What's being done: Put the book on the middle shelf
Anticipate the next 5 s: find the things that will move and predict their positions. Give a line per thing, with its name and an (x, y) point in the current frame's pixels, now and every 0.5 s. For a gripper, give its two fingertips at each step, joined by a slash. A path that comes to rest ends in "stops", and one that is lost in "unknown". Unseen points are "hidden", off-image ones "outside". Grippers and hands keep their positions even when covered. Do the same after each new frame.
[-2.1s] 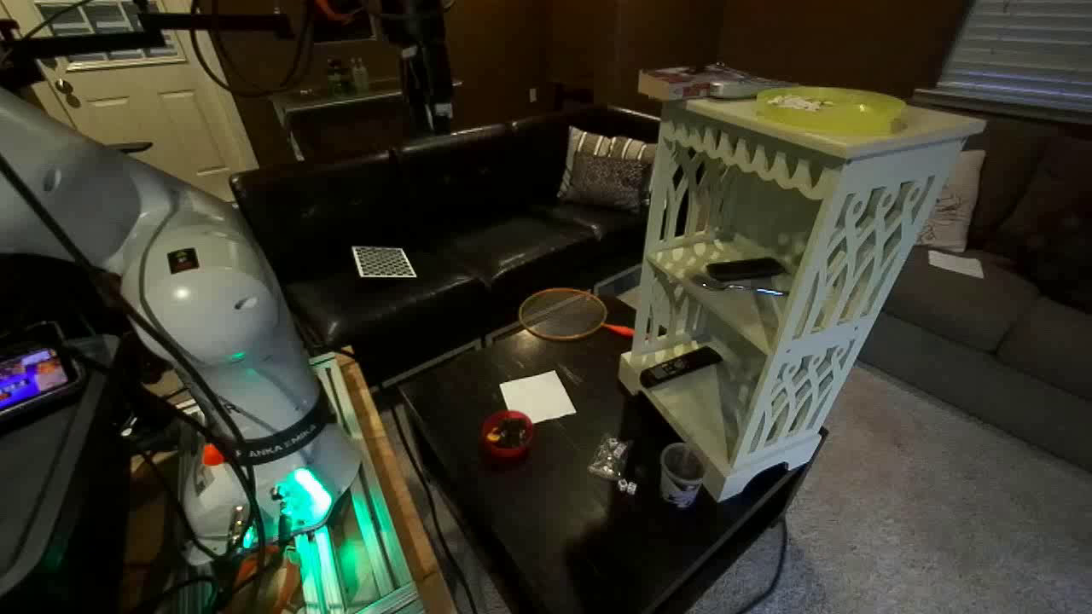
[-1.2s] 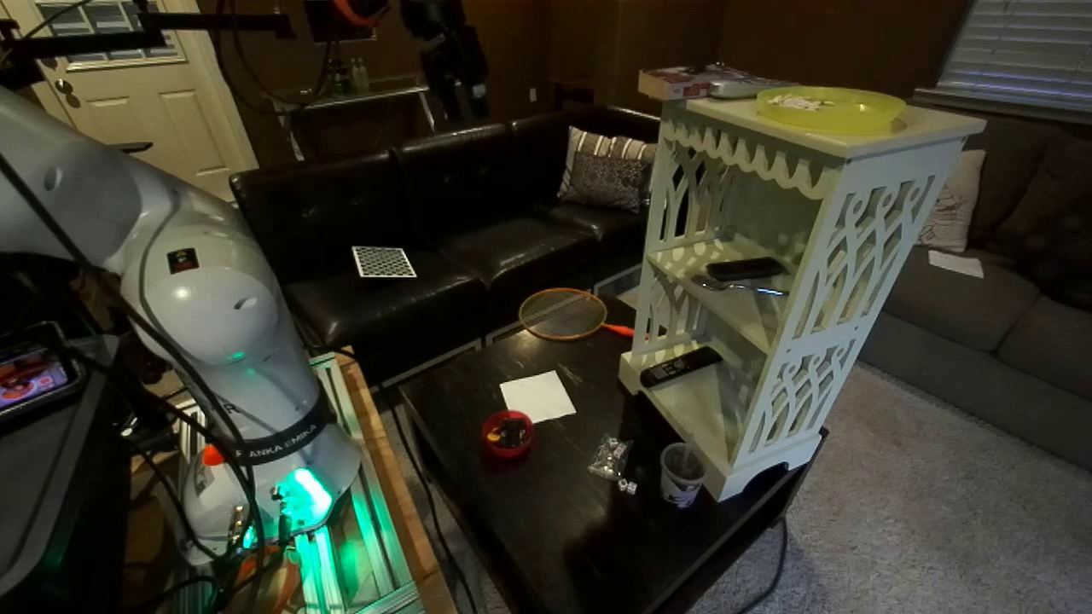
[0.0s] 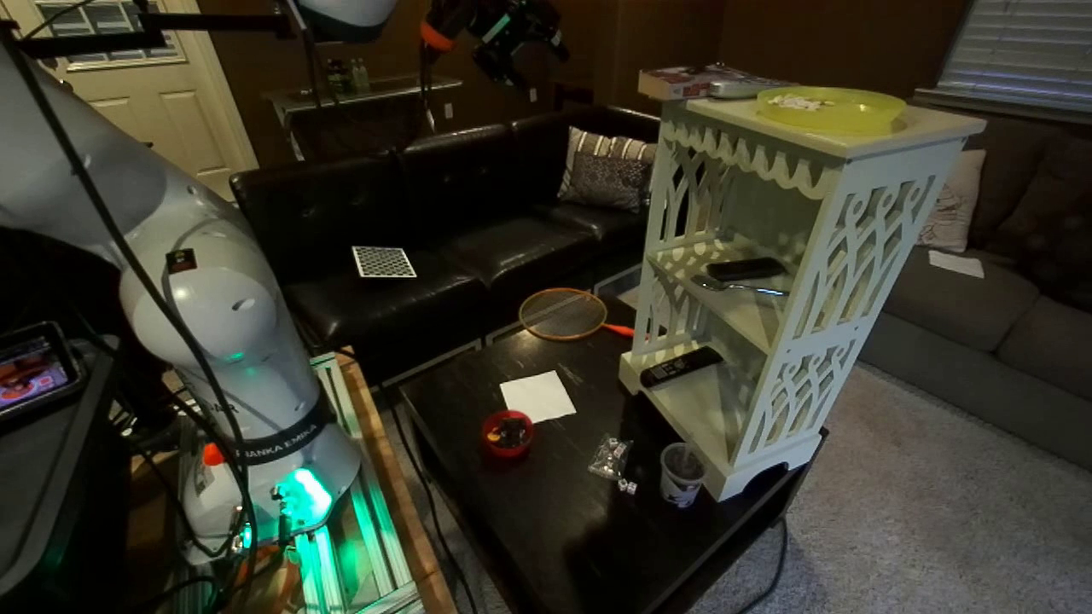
gripper: (567, 56)/(532, 86) (554, 60)/(525, 100) (565, 19)/(543, 69) outside/(558, 38) outside/(586, 2) outside/(618, 57) (642, 9)/(641, 70) (660, 37)/(654, 97) (663, 47)/(656, 106) (657, 73)/(647, 128) (653, 46)/(645, 102)

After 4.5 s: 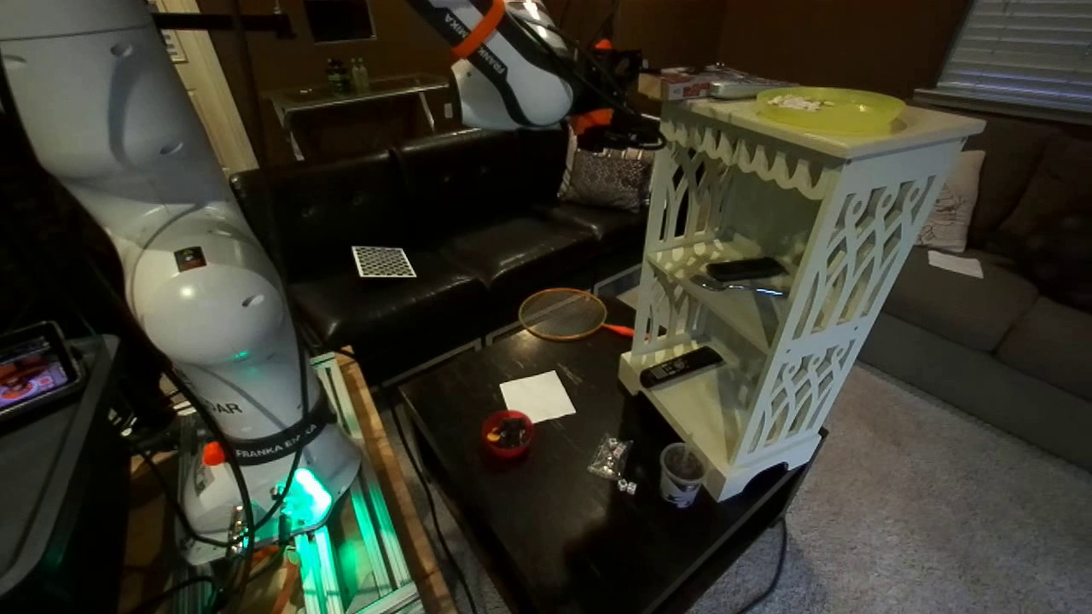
paperback book: (693, 82) (693, 82) (693, 82) (694, 83) (698, 69) (697, 54) (668, 94) (645, 147) (639, 178) (633, 191) (642, 193)
gripper: (656, 72)/(646, 127) (653, 45)/(645, 102) (654, 51)/(646, 104) (667, 61)/(662, 93) (666, 71)/(664, 88) (659, 28)/(656, 47) (630, 59)/(625, 78) (623, 121)/(617, 138) (614, 162)/(606, 177) (606, 168)/(598, 182) (627, 156)/(621, 171)

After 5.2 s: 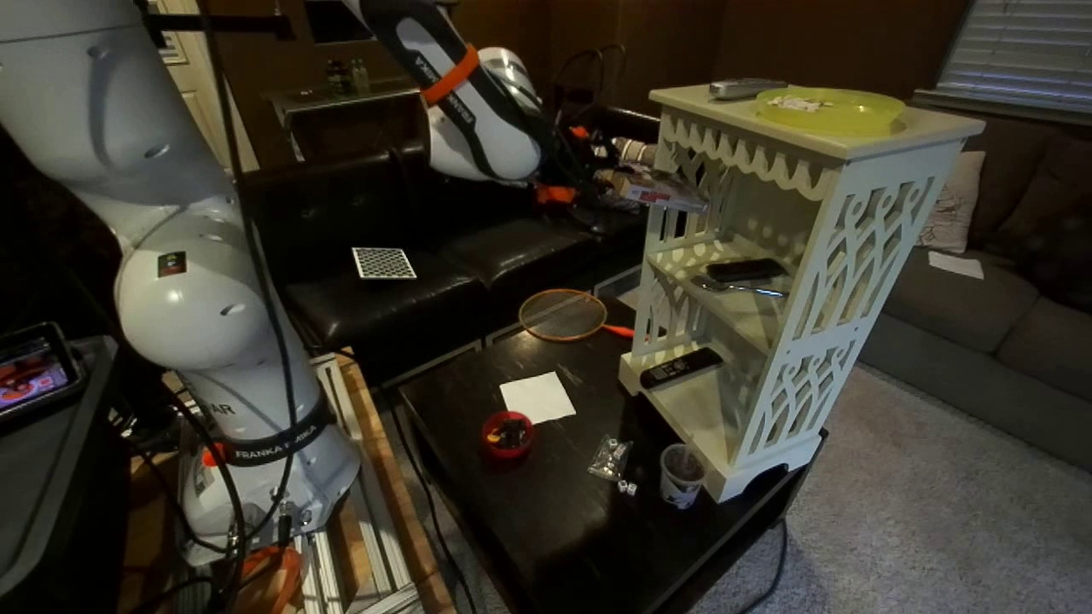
paperback book: (652, 189) (621, 190) (603, 193) (620, 203) (636, 219) (614, 212) (623, 221) (646, 231) (698, 229) (691, 230) (682, 230)
gripper: (630, 170)/(624, 184) (606, 188)/(601, 201) (568, 179)/(567, 192) (584, 192)/(585, 205) (611, 215)/(612, 229) (581, 199)/(581, 212) (595, 214)/(594, 227) (616, 223)/(614, 237) (663, 218)/(662, 233) (655, 219)/(654, 234) (649, 221)/(648, 234)

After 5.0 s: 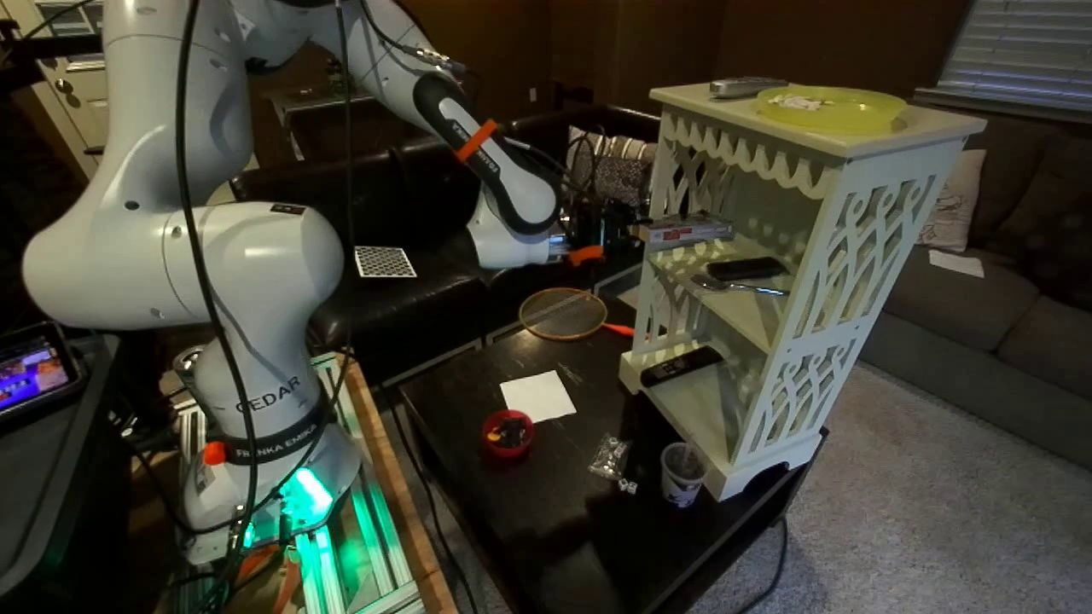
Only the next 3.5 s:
paperback book: (682, 230) (692, 240) (705, 246) stops
gripper: (649, 221)/(648, 234) (660, 232)/(659, 245) (679, 237)/(678, 249) (682, 237)/(681, 254) (698, 227)/(693, 265) (657, 215)/(650, 255) (663, 205)/(655, 249) (635, 175)/(619, 218)

